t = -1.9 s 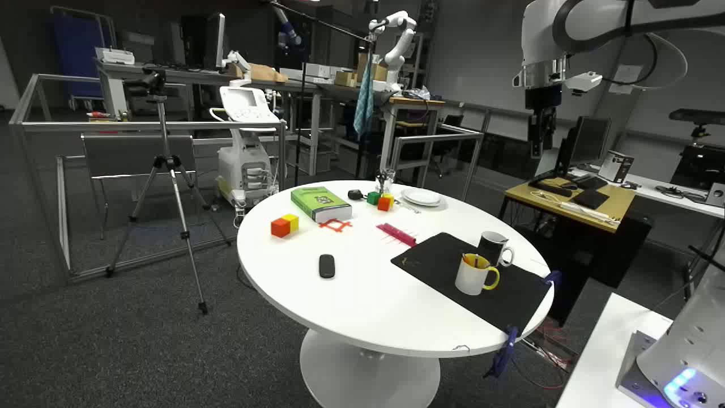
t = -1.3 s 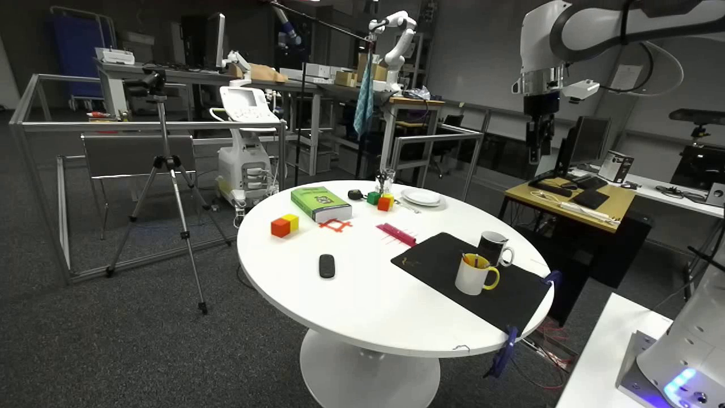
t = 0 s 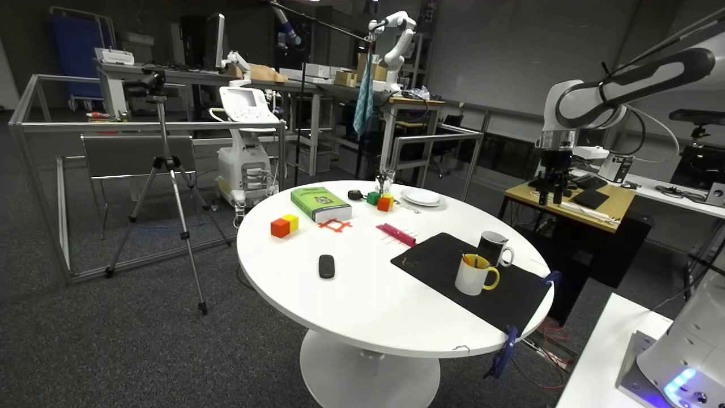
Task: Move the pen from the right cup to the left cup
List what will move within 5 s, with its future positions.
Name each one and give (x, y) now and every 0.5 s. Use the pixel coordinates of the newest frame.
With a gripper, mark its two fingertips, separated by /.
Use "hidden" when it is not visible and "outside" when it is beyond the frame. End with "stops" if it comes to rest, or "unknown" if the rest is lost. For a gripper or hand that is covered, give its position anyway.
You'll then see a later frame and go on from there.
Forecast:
gripper: (556, 203)/(543, 207) (540, 196)/(525, 202) (529, 202)/(513, 209) (524, 217)/(509, 224) (521, 228)/(513, 233) (517, 233)/(516, 234) (517, 238)/(516, 238) (513, 241)/(513, 241) (513, 243)/(512, 243) (513, 244)/(513, 244) (507, 242)/(507, 242)

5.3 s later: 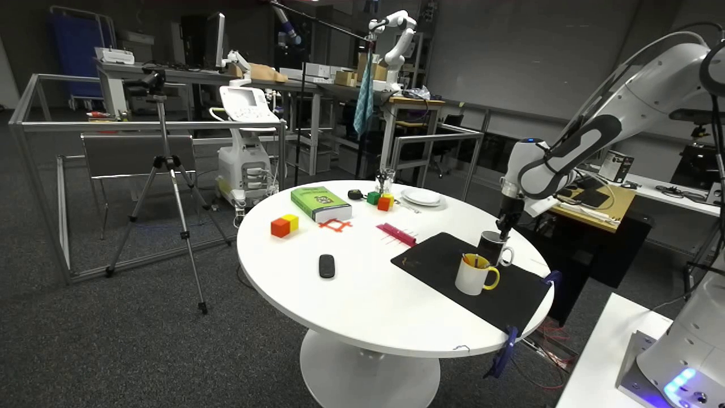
gripper: (503, 239)/(502, 239) (500, 238)/(500, 238) (496, 229)/(496, 230) (516, 230)/(516, 230) (528, 230)/(528, 230) (531, 232)/(530, 232) (522, 233)/(521, 233) (520, 241)/(520, 241) (514, 241)/(514, 241) (511, 243)/(511, 243) (508, 239)/(508, 239)

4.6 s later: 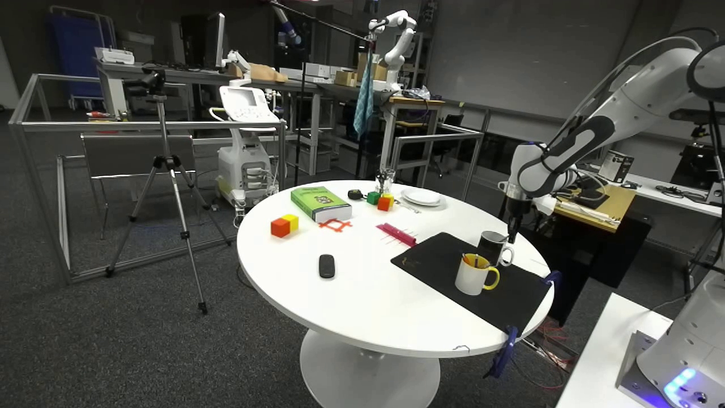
dark pen with silver end: (496, 249) (494, 247) (491, 247) (488, 246) stops
gripper: (511, 242)/(511, 243) (507, 238)/(507, 238) (501, 233)/(501, 233) (498, 232)/(498, 232) (493, 229)/(493, 229) (484, 224)/(484, 224) (480, 226)/(480, 226) (481, 222)/(481, 222) (489, 209)/(485, 214) (496, 201)/(492, 210) (501, 211)/(501, 220)

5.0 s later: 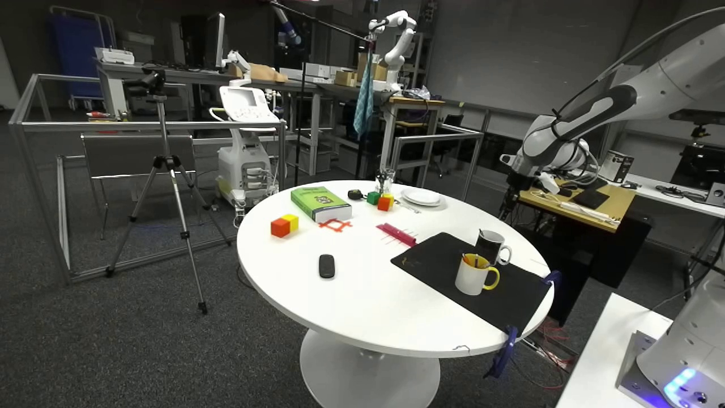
dark pen with silver end: (485, 246) (485, 246) (485, 246) (485, 246) (485, 246) (485, 246) (484, 242) (484, 238) (484, 233) (485, 218) (486, 204)
gripper: (501, 211)/(501, 220) (501, 212)/(501, 222) (497, 218)/(496, 228) (486, 223)/(483, 233) (481, 222)/(478, 232) (480, 228)/(478, 232) (479, 230)/(479, 231) (479, 229)/(478, 230) (476, 217)/(475, 218) (478, 202)/(478, 203) (482, 188)/(481, 189)

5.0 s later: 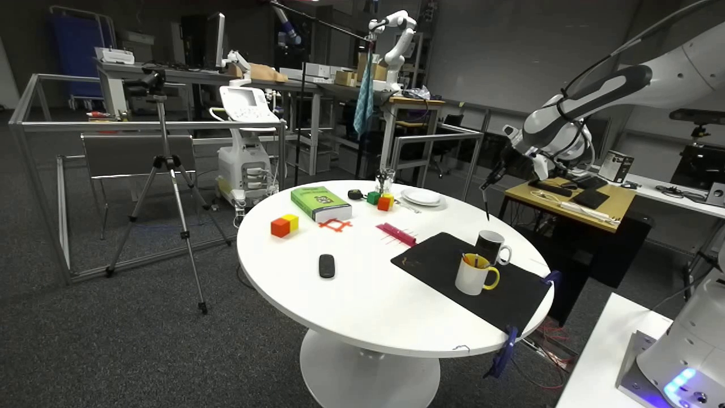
dark pen with silver end: (486, 204) (477, 204) (475, 208) (476, 212) (477, 214) (473, 226) (471, 234) (470, 241) (469, 248) (472, 252) (474, 256)
gripper: (482, 188)/(481, 189) (474, 186)/(474, 186) (469, 192)/(468, 192) (474, 192)/(473, 192) (473, 195)/(472, 195) (467, 209)/(466, 209) (466, 216)/(465, 217) (463, 224)/(462, 225) (460, 229)/(459, 230) (463, 233)/(463, 234) (464, 236)/(464, 237)

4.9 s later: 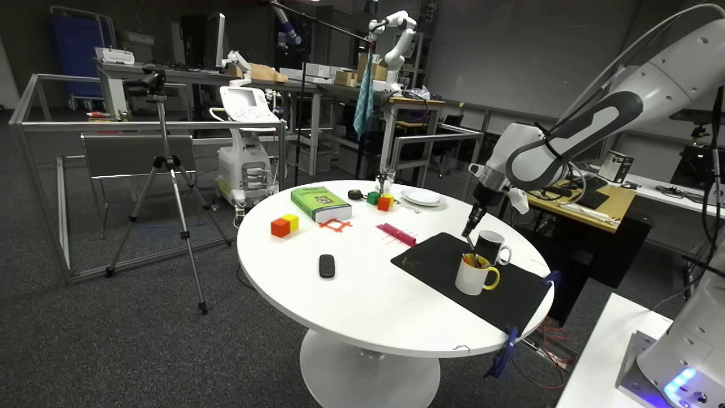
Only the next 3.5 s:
gripper: (464, 235)/(464, 236) (464, 238)/(463, 239) (464, 246)/(463, 247) (463, 248)/(463, 250) (466, 243)/(463, 251) (474, 229)/(470, 240) (489, 220)/(486, 230) (507, 221)/(509, 232)

